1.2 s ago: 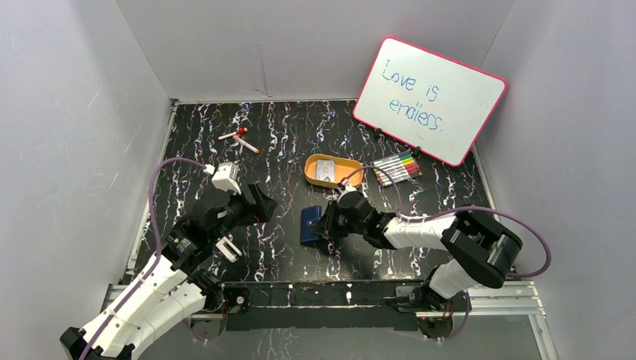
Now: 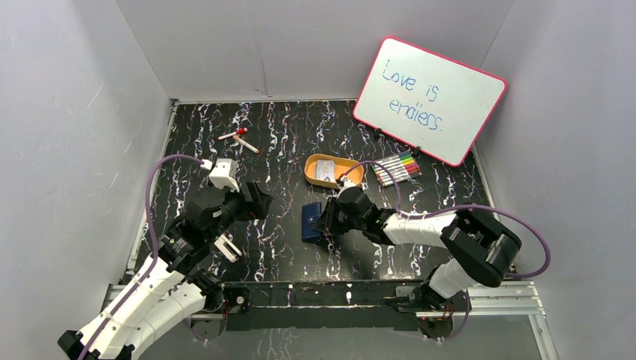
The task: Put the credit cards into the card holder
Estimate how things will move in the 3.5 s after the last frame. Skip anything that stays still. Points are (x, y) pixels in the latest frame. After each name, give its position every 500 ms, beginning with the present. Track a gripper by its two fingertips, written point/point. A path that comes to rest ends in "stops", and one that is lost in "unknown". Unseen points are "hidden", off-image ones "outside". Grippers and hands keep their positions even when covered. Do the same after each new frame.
robot's left gripper: (248, 194)/(272, 195) (248, 194)/(272, 195) (248, 194)/(272, 196) (248, 194)/(272, 196) (246, 194)/(271, 195) (247, 198)/(274, 191) (255, 156)/(282, 145) (201, 105)/(237, 108)
robot's right gripper: (314, 226)/(317, 226) (315, 228)/(321, 229) (320, 231)/(330, 232) (324, 232)/(333, 233) (337, 230)/(356, 231) (357, 171)/(388, 170) (347, 102)/(384, 95) (430, 103)/(472, 97)

